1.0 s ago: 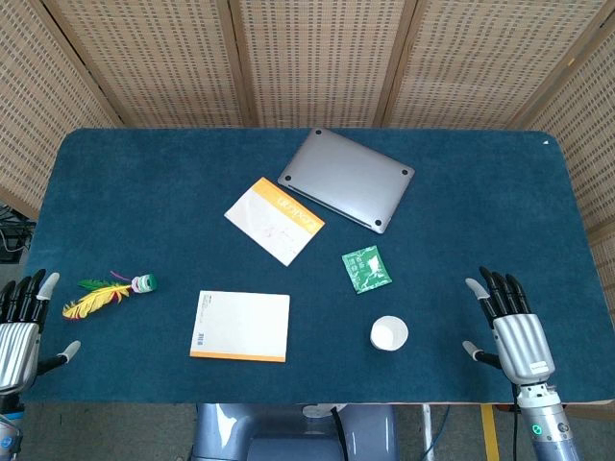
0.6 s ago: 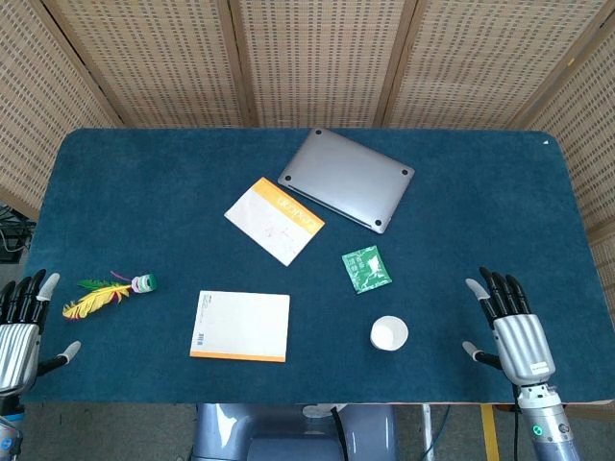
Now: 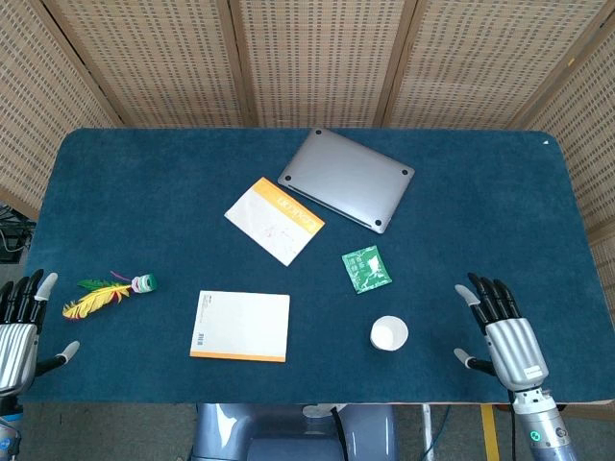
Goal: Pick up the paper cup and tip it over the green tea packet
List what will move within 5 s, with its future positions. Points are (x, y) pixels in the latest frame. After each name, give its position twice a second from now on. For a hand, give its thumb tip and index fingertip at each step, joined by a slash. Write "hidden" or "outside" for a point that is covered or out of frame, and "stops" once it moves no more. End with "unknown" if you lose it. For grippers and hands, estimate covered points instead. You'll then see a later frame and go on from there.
white paper cup: (389, 333) (389, 333) (389, 333) (389, 333) (389, 333) (389, 338) (376, 312) (366, 298) (366, 289) (378, 286) (380, 292)
right robot hand: (455, 350)/(456, 286) (418, 365)/(406, 309) (395, 367)/(379, 311) (392, 362)/(376, 307) (393, 358)/(381, 311) (394, 354)/(383, 320) (381, 330)/(373, 295) (369, 315)/(369, 275) (369, 306)/(376, 264) (388, 301)/(389, 260) (379, 305)/(381, 264)

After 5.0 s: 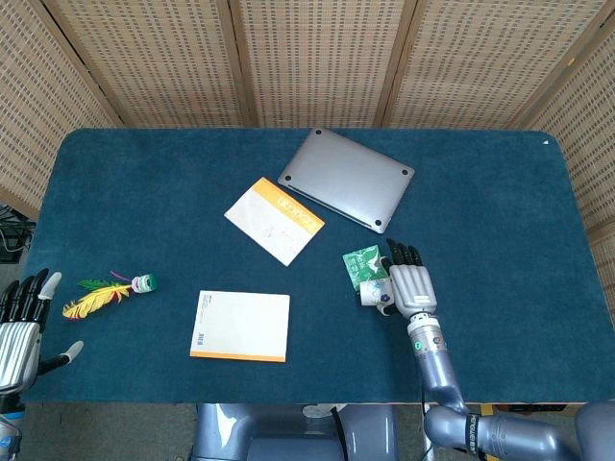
white paper cup: (380, 292) (376, 293) (375, 294) (375, 295) (372, 295) (361, 293) (357, 288) (372, 278) (383, 277) (395, 279) (404, 280)
left robot hand: (81, 343)/(60, 274) (81, 342)/(59, 273) (79, 342)/(56, 273) (80, 342)/(57, 273) (81, 343)/(60, 274) (84, 344)/(64, 275) (86, 345)/(66, 276) (88, 346)/(70, 277) stops
right robot hand: (379, 305)/(381, 264) (371, 308)/(372, 268) (366, 309)/(365, 270) (361, 311)/(359, 272) (359, 310)/(357, 271) (352, 306)/(356, 265) (354, 299)/(361, 255) (368, 288)/(371, 252) (379, 286)/(382, 252) (391, 288)/(396, 255) (405, 290)/(411, 257)

